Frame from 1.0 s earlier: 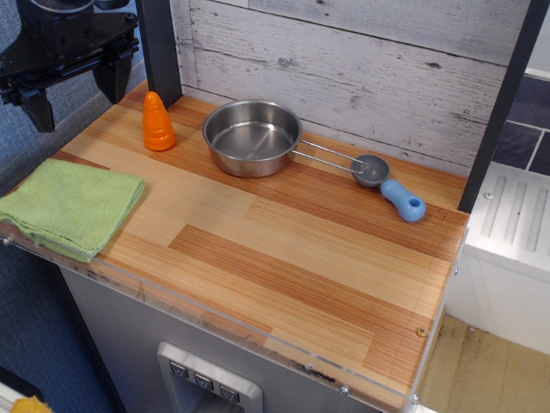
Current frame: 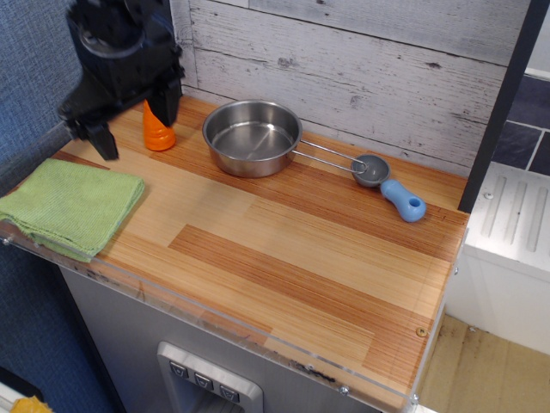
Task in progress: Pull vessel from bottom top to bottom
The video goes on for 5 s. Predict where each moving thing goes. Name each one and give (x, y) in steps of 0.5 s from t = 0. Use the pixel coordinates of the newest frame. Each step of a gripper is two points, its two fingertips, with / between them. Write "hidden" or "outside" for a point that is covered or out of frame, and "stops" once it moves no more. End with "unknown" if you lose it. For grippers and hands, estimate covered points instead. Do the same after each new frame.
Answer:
small steel pan with wire handle: (256, 139) (256, 139) (256, 139) (259, 138) (263, 136) (263, 129) (259, 102) (263, 138) (274, 182) (275, 231) (276, 262)
black robot gripper: (111, 159)/(169, 126) (146, 163)/(198, 132) (184, 160)/(231, 130) (210, 167)/(246, 144) (222, 168)/(241, 157) (219, 161)/(232, 150) (211, 139)/(225, 127) (206, 178)/(221, 166) (212, 225)/(228, 213) (215, 275)/(232, 263) (218, 303)/(235, 291)

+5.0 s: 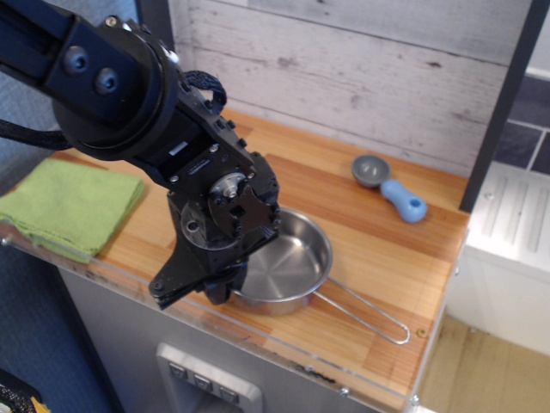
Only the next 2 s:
black robot gripper: (218, 303)/(235, 291) (208, 304)/(244, 286) (187, 287)/(254, 259) (182, 218)/(261, 194) (178, 190)/(261, 169)

